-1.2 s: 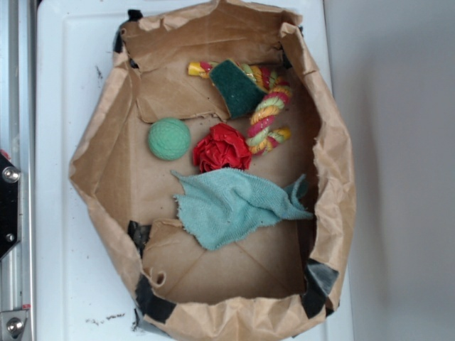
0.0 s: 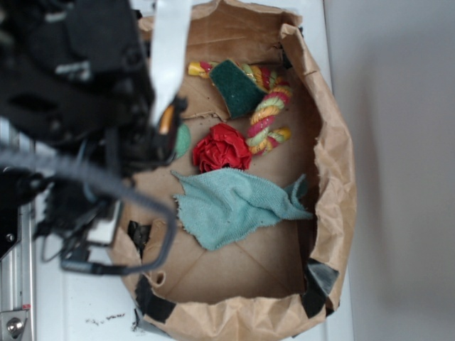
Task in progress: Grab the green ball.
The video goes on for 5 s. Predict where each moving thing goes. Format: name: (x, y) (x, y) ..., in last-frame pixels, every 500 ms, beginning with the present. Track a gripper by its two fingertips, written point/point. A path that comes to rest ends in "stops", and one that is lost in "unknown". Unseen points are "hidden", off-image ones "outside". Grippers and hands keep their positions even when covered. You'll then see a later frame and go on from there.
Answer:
black robot gripper: (117, 107)/(100, 195) (152, 92)/(136, 179) (161, 92)/(148, 176) (172, 99)/(161, 178) (184, 103)/(175, 178) (193, 107)/(186, 178) (184, 114)/(171, 180) (173, 121)/(153, 184) (168, 124)/(151, 171) (168, 125)/(157, 159) (169, 126)/(160, 162)

